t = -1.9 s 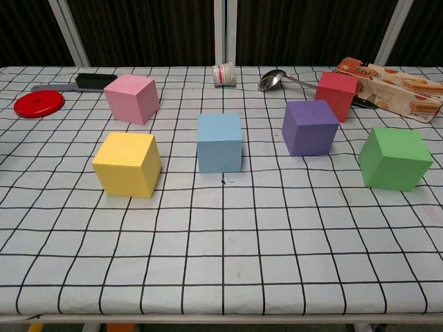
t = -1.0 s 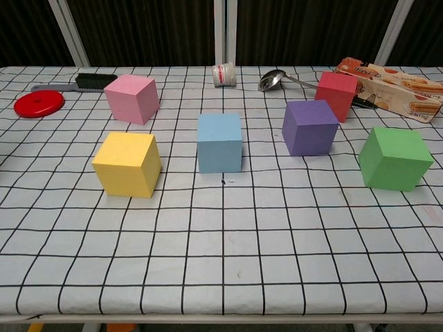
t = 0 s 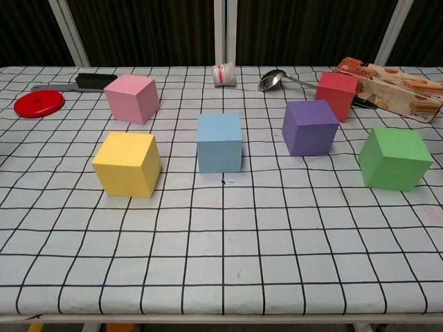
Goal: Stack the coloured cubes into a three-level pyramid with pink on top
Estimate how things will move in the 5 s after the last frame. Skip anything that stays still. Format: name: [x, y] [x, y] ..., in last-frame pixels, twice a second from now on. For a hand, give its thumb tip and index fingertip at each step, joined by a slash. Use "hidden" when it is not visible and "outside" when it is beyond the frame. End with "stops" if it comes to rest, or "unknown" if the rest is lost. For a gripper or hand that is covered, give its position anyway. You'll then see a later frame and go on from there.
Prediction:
purple cube: [310, 128] [310, 128] [310, 128] [309, 126] [300, 123] [278, 133] [273, 136] [265, 138] [263, 139] [260, 141] [260, 142]
right robot hand: outside [381, 120]/[361, 40] [345, 130]/[327, 70] [319, 133]/[307, 93] [306, 128]/[299, 95] [284, 139]/[277, 105] [278, 142]/[272, 108] [270, 142]/[264, 109] [267, 144]/[261, 111] [264, 146]/[259, 113] [264, 147]/[257, 111]

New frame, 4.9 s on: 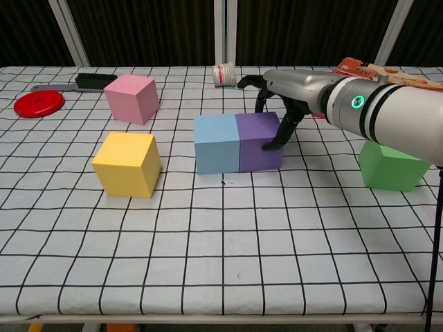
yellow cube: [128, 165] [128, 165] [128, 165] [128, 165] [128, 165] [130, 161] [138, 152] [149, 145] [160, 148] [163, 145] [170, 146]
left robot hand: outside outside outside [72, 178]/[96, 113] [88, 178]/[110, 123] [110, 170]/[124, 131] [123, 154]/[128, 123] [137, 147]/[137, 117] [150, 151]/[149, 121] [152, 147]/[151, 118] [160, 149]/[157, 119]
right robot hand: [263, 148]/[258, 114] [266, 143]/[254, 100] [302, 99]/[290, 44] outside outside outside outside outside outside outside outside

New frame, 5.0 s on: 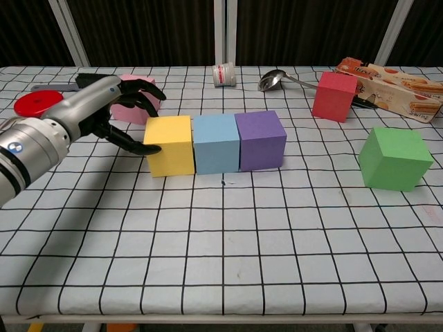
green cube: [395, 159] [395, 159] [395, 159] [395, 159] [395, 159] [395, 159] [393, 156] [386, 101] [312, 67] [236, 86] [210, 89]
left robot hand: [160, 149]/[157, 119] [163, 149]/[160, 119] [165, 152]/[163, 121] [161, 158]/[163, 110] [91, 162]/[100, 104] outside outside outside outside outside outside
right robot hand: outside outside outside outside outside [428, 160]/[416, 109] [408, 158]/[403, 120] [396, 102]/[391, 68] [323, 65]/[314, 31] [242, 85]/[232, 52] [212, 88]/[208, 54]

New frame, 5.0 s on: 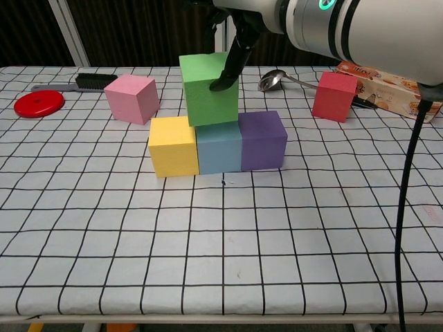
green cube: [210, 89] [196, 102] [189, 106] [189, 108] stops
right robot hand: [212, 88]/[208, 54] [195, 101]/[195, 68] [188, 106]/[190, 73] [187, 108]/[190, 75] [188, 109]/[191, 77] [189, 111]/[192, 78] [192, 109]/[191, 67] [222, 93]/[215, 38] [316, 59]/[314, 16] [339, 89]/[340, 54] [333, 99]/[340, 68]

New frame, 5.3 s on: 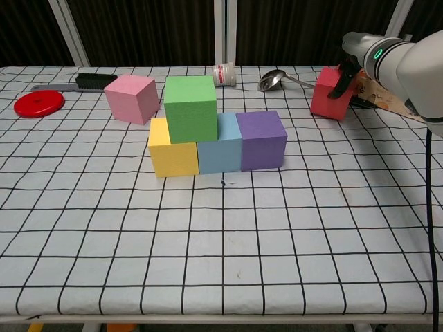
red cube: [333, 93] [321, 67] [305, 67] [282, 88] [264, 97] [250, 101] [242, 104] stops
right robot hand: [330, 96]/[339, 68] [321, 70]/[328, 40] [309, 70]/[303, 33] [285, 92]/[277, 51] [264, 103]/[257, 62] [249, 107]/[243, 67] [241, 109]/[238, 72] [239, 112]/[236, 74] [237, 113]/[235, 76] [241, 113]/[236, 74] [244, 103]/[232, 57]

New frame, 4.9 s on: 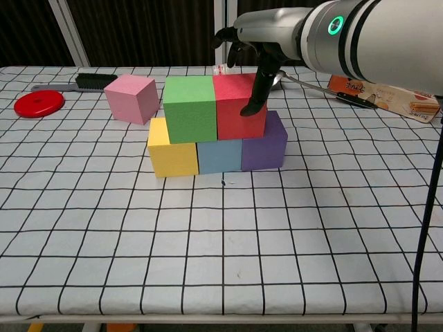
pink cube: [132, 99] [132, 99] [132, 99] [132, 99] [132, 99] [132, 99] [133, 98] [134, 97] [113, 72] [109, 38] [135, 11]
left robot hand: outside outside outside outside [75, 89]/[94, 39] [92, 96]/[116, 50] [108, 101]/[133, 64] [114, 95]/[128, 72] [92, 70]/[92, 52] [84, 37]/[76, 18] outside
right robot hand: [242, 113]/[230, 66] [253, 63]/[241, 19] [240, 36]/[230, 0] [235, 24]/[227, 0] [268, 15]/[259, 0] [300, 14]/[289, 0] [316, 15]/[304, 0] [328, 16]/[316, 0] outside outside outside

